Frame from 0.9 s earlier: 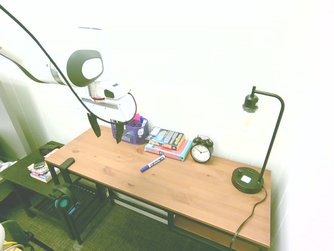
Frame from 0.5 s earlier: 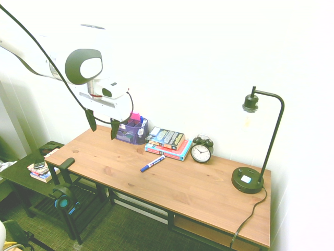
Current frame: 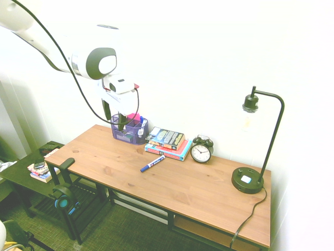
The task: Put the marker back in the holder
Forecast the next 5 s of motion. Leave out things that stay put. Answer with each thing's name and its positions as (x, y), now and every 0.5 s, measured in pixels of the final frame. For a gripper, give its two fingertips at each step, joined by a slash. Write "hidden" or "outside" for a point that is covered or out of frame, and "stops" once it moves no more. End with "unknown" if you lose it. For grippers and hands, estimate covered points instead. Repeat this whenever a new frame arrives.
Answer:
blue-capped white marker: (152, 163) (152, 163) (152, 163) (152, 163) (152, 163) (150, 162) (148, 161) (146, 158) (142, 132) (115, 110) (106, 107)
robot gripper: (109, 120)/(120, 131) (129, 134)/(137, 144) (138, 144)/(145, 156) (145, 153)/(152, 166) (147, 155)/(154, 167) (148, 156)/(153, 164) (148, 157)/(151, 162) (149, 156)/(151, 159) (146, 131)/(148, 135) (119, 109)/(121, 112) (109, 108)/(111, 111)

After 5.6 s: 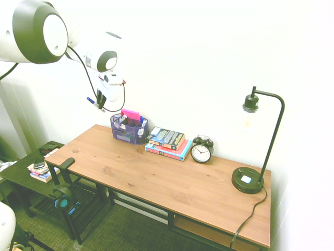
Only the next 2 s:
blue-capped white marker: (96, 105) (102, 108) (106, 112) stops
robot gripper: (98, 106)/(100, 109) (103, 110)/(105, 113) (108, 113)/(109, 116) stops

